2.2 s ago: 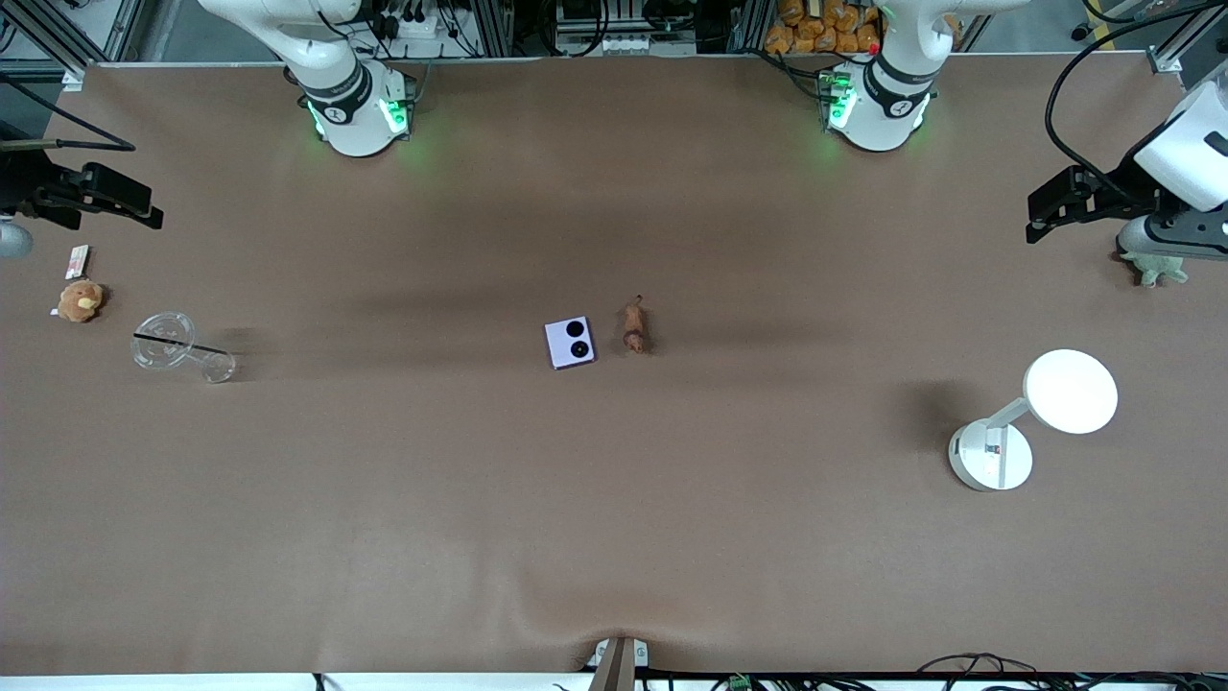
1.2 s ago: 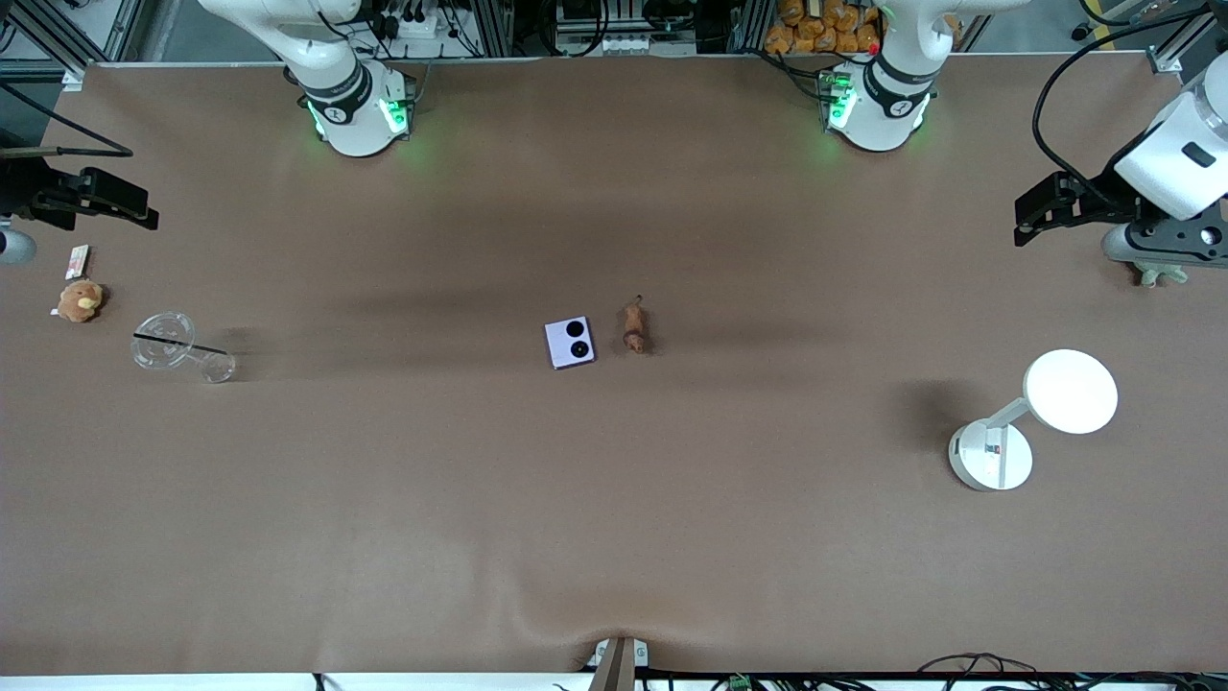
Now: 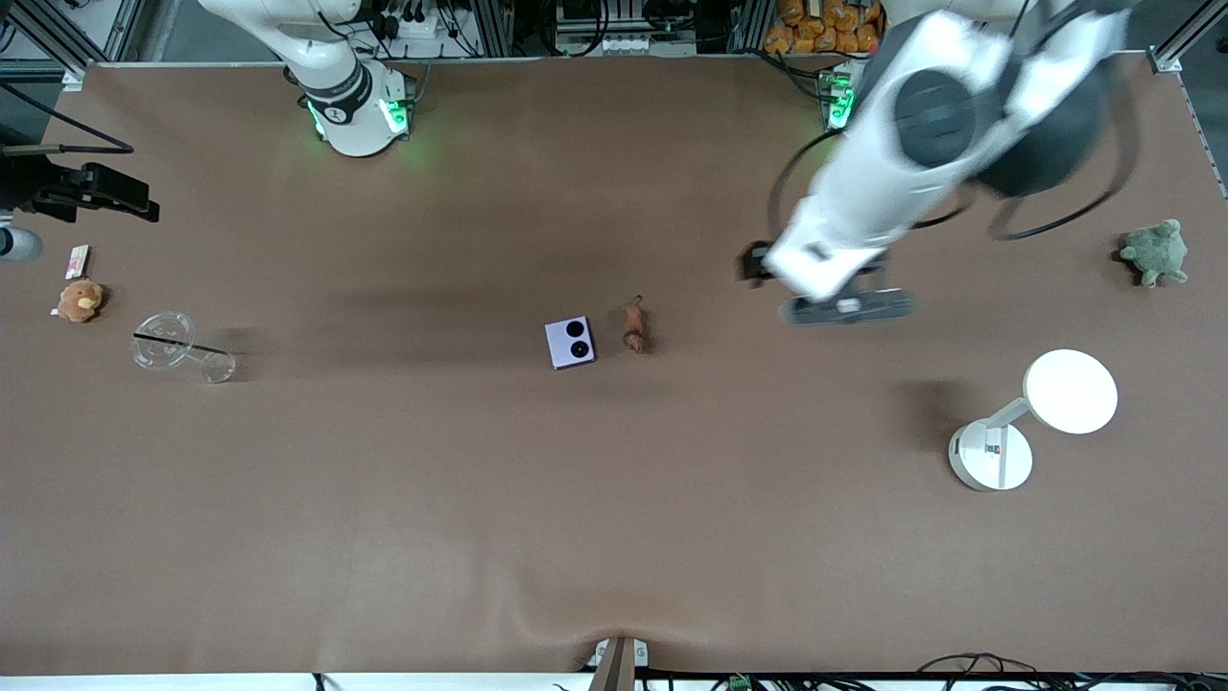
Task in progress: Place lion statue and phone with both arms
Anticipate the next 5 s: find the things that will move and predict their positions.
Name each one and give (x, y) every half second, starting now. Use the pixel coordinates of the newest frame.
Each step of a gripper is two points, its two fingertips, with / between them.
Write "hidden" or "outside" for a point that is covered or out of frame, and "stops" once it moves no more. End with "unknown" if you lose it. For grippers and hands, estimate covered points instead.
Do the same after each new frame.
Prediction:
brown lion statue: (635, 326) (635, 326) hidden hidden hidden hidden hidden (885, 436) (885, 443) (886, 457) (886, 459)
robot's left gripper: (757, 283)/(825, 278) (642, 319)/(701, 313) (619, 329)/(671, 325) (613, 333)/(662, 329) (626, 333)/(645, 330) (677, 381)/(697, 374) (840, 447)/(860, 437) (885, 456)/(907, 450) (899, 454)/(921, 451) (883, 466)/(904, 465) (873, 472)/(922, 469)
robot's right gripper: (78, 214)/(154, 214) (78, 213)/(154, 212) (79, 212)/(154, 212) (79, 212)/(155, 212) (79, 212)/(155, 211) (80, 212)/(155, 211) (89, 218)/(164, 217) (156, 254)/(226, 247) (241, 297)/(307, 286) (355, 311)/(417, 311) (437, 326)/(493, 330)

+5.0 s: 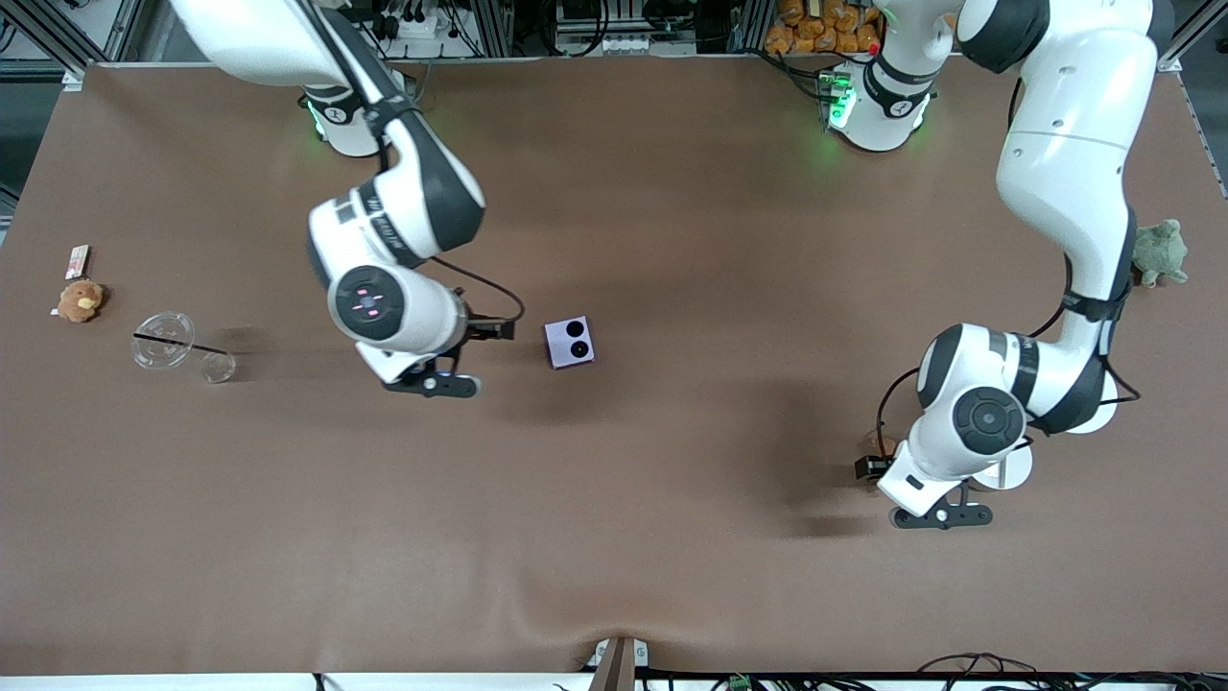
lavender flip phone: (570, 342) (570, 342) (570, 342) (570, 342) (570, 342) (569, 342) (535, 352) (501, 361) (463, 370) (374, 369) (331, 363)
robot's left gripper: (875, 473)/(927, 469) (908, 436)/(969, 430) (914, 391)/(979, 388) (954, 364)/(1026, 362) (995, 303)/(1073, 303) (1022, 234)/(1107, 241) (1023, 215)/(1109, 223) stops
robot's right gripper: (443, 326)/(499, 330) (500, 326)/(553, 326) (524, 336)/(573, 333) (538, 341)/(586, 336) (545, 341)/(592, 334) (543, 343)/(590, 334) (547, 343)/(592, 334) (537, 354)/(578, 348) (439, 366)/(484, 362) (351, 358)/(395, 360) (317, 353)/(358, 355)

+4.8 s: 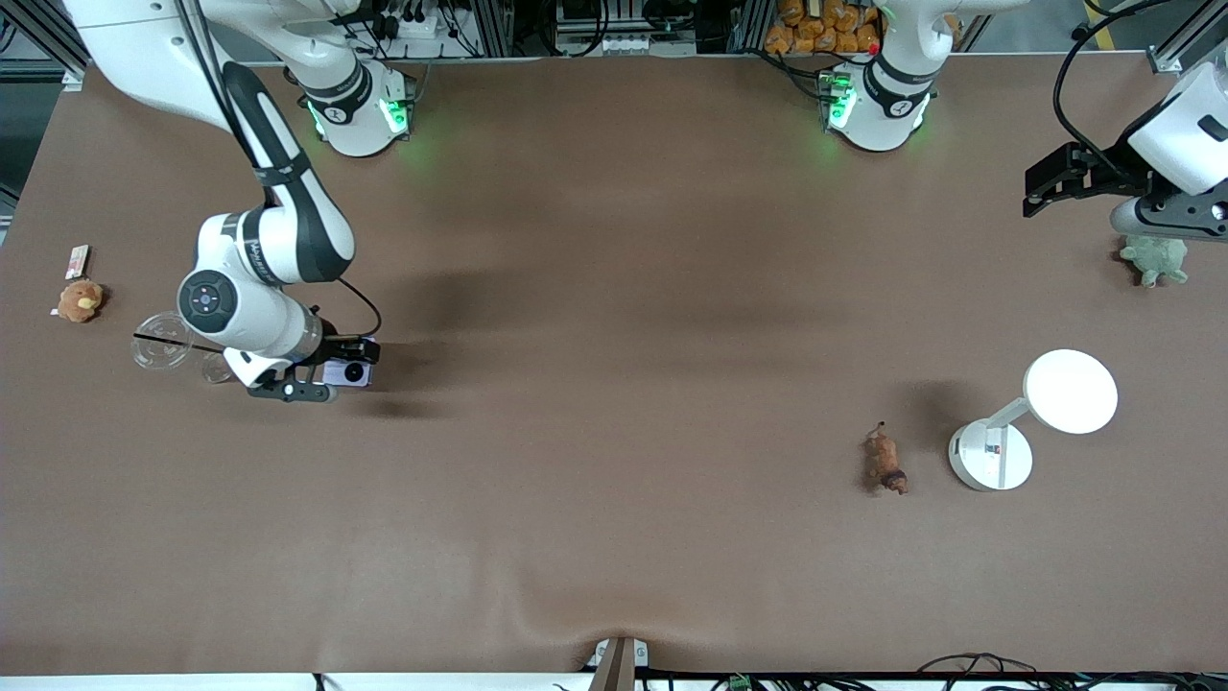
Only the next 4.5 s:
lavender flip phone: (347, 365) (303, 361) stops
robot's right gripper: (329, 355)/(371, 358) (283, 354)/(323, 357) (289, 356)/(328, 359) (284, 356)/(329, 359) (227, 374)/(280, 376) (134, 362)/(202, 357) (65, 261)/(141, 255) (57, 195)/(135, 201) (80, 178)/(149, 193) (70, 185)/(141, 200)

